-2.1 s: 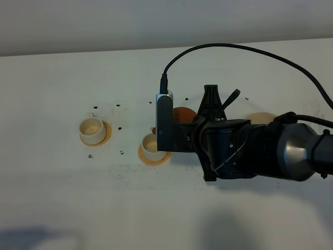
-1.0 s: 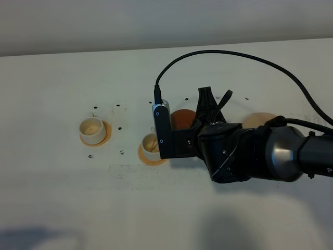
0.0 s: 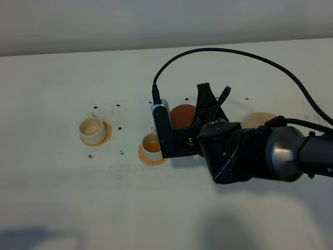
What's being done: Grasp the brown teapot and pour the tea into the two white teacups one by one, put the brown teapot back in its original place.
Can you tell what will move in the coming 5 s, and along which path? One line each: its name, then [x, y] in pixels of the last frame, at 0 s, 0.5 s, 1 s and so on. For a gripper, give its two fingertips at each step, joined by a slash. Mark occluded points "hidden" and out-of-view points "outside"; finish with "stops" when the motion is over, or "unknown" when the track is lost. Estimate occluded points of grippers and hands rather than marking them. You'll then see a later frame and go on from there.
brown teapot: [184, 124] [184, 123] [183, 122] [182, 120] [181, 118] stops
black robot gripper: [207, 124]/[206, 117] [206, 122]/[205, 115] [206, 119]/[204, 113] [205, 117]/[203, 110] [204, 114]/[201, 107] [203, 113]/[200, 106] [203, 112]/[199, 106] [202, 111]/[198, 104] [202, 109]/[198, 102] [202, 108]/[198, 101] [203, 111]/[200, 104]

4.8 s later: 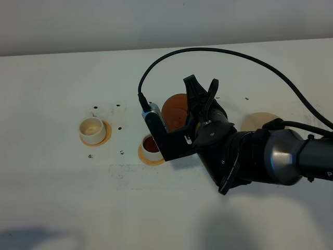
brown teapot: [181, 114] [182, 118] [183, 125] [181, 125] [186, 124] [190, 129] [190, 129] [177, 100] [143, 92] [128, 106] [118, 110]
black robot gripper: [202, 108]/[198, 101] [204, 114]/[201, 107] [206, 125]/[205, 118] [203, 130]/[205, 123] [205, 132]/[209, 126] [209, 135]/[213, 129] [209, 135]/[213, 129] [197, 106]/[200, 99] [165, 98]/[168, 91] [150, 111]/[151, 104] [140, 113]/[140, 106]

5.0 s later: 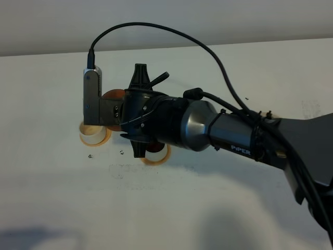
brown teapot: [118, 110] [116, 111] [115, 111] [114, 107] [113, 105] [114, 107] [115, 108] [116, 108] [117, 107] [115, 104] [113, 103]
black robot gripper: [140, 113]/[140, 106] [139, 112]/[138, 105] [138, 110]/[136, 103] [136, 105]/[133, 98] [134, 102]/[132, 95] [135, 102]/[132, 95] [135, 102]/[132, 95] [136, 101]/[132, 94] [136, 99]/[132, 93] [134, 96]/[130, 90] [133, 94]/[128, 88]

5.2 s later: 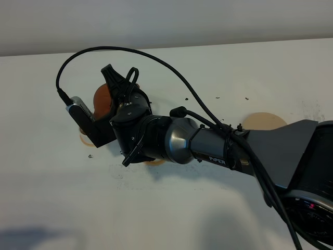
brown teapot: [113, 103] [113, 100] [112, 99] [111, 97] [111, 96] [109, 95] [108, 93] [107, 92] stops
black robot gripper: [133, 94]/[128, 87] [132, 91]/[127, 85] [131, 89]/[126, 84] [131, 88]/[125, 82] [130, 86]/[125, 81] [129, 84]/[123, 79] [127, 82]/[122, 77] [126, 81]/[121, 76] stops

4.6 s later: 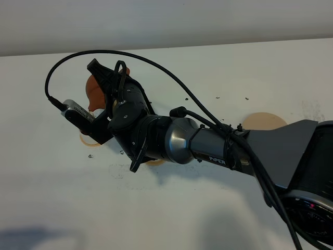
brown teapot: [106, 90] [105, 92] [105, 93] [102, 105] [95, 129] [89, 152] [98, 161] [100, 158] [103, 138] [131, 99] [179, 88]
black robot gripper: [124, 78]/[119, 73] [124, 80]/[119, 75] [124, 82]/[119, 77] [122, 97]/[118, 91] [118, 128]/[116, 121] [115, 158]/[115, 150] [122, 164]/[123, 157] [123, 161]/[124, 154] [125, 142]/[127, 135] [152, 106]/[156, 100] [197, 99]/[202, 94]

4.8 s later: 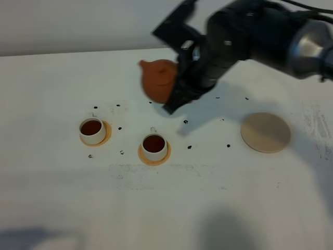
brown teapot: [162, 81] [198, 96] [234, 111] [262, 124] [262, 127] stops
black robot gripper: [181, 90]/[186, 84] [214, 109]/[219, 104] [246, 127]/[252, 123] [272, 142]/[278, 139] [271, 146]/[277, 142] [271, 145]/[278, 142] [269, 136]/[283, 134] outside outside outside outside

